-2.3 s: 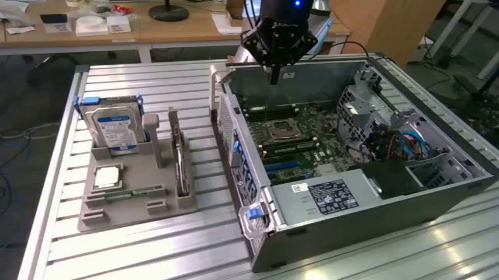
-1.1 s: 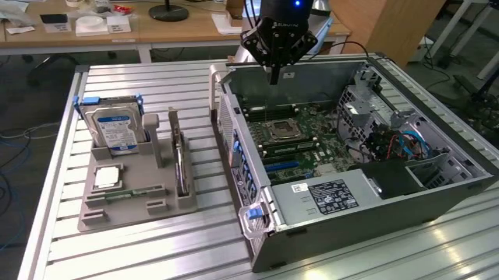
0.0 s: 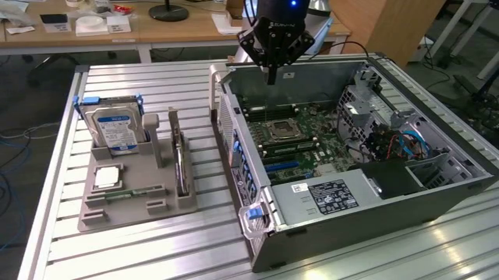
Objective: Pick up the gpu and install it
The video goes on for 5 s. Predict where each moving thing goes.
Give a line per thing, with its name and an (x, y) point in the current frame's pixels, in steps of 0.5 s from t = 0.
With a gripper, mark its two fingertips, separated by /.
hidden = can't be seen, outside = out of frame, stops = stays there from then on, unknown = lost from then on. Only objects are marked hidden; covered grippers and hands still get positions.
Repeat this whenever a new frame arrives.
black Robotiq gripper: (269, 84)/(273, 84) (265, 84)/(269, 84) (262, 85)/(266, 85) (259, 85)/(263, 85) (257, 85)/(261, 85) (255, 86)/(259, 86) (254, 86)/(258, 86) (252, 86)/(256, 86) (250, 86)/(254, 86) stops

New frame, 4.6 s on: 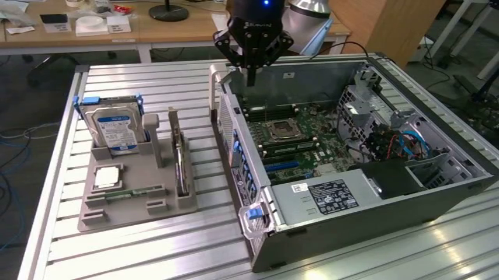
black Robotiq gripper: (249, 86)/(253, 86) (246, 86)/(250, 86) (244, 86)/(247, 86) (239, 86)/(243, 86) (234, 87)/(237, 87) (228, 87)/(232, 87) (223, 87)/(226, 87) (219, 88)/(223, 88) (216, 88)/(220, 88) stops

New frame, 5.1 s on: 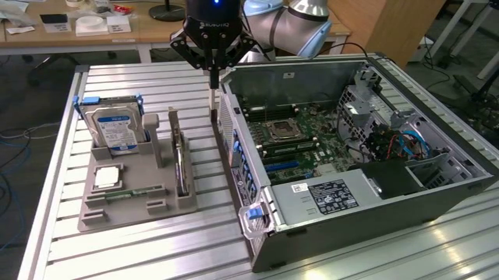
black Robotiq gripper: (212, 88)/(217, 88) (212, 88)/(216, 88) (210, 88)/(214, 88) (207, 89)/(212, 89) (207, 89)/(211, 89) (207, 89)/(211, 89) (205, 89)/(210, 89) (204, 89)/(209, 89) (203, 89)/(208, 89) (200, 89)/(205, 89) (194, 90)/(198, 90)

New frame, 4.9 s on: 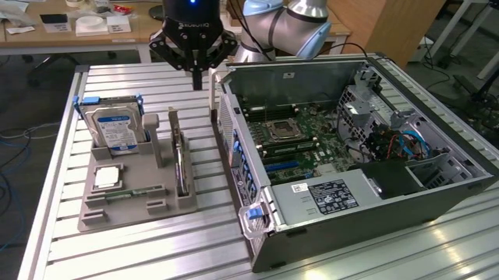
black Robotiq gripper: (196, 89)/(200, 89) (189, 90)/(194, 90) (185, 90)/(190, 90) (184, 91)/(188, 91) (182, 91)/(187, 91) (180, 92)/(185, 92) stops

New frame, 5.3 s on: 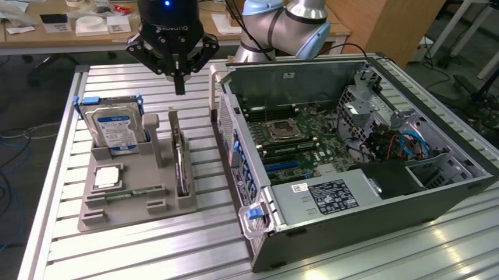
black Robotiq gripper: (178, 94)/(182, 94) (178, 95)/(182, 95) (178, 95)/(182, 95) (178, 95)/(182, 95) (177, 95)/(182, 95) (175, 97)/(180, 96) (171, 99)/(176, 99) (169, 103)/(174, 102) (168, 107)/(173, 106) stops

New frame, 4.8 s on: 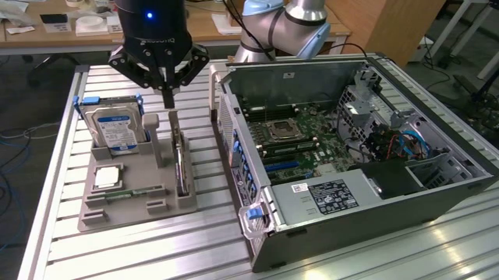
black Robotiq gripper: (167, 107)/(172, 107) (166, 108)/(172, 108) (165, 109)/(171, 108) (165, 109)/(171, 108) (165, 109)/(171, 108) (162, 109)/(174, 108) (159, 109)/(178, 108) stops

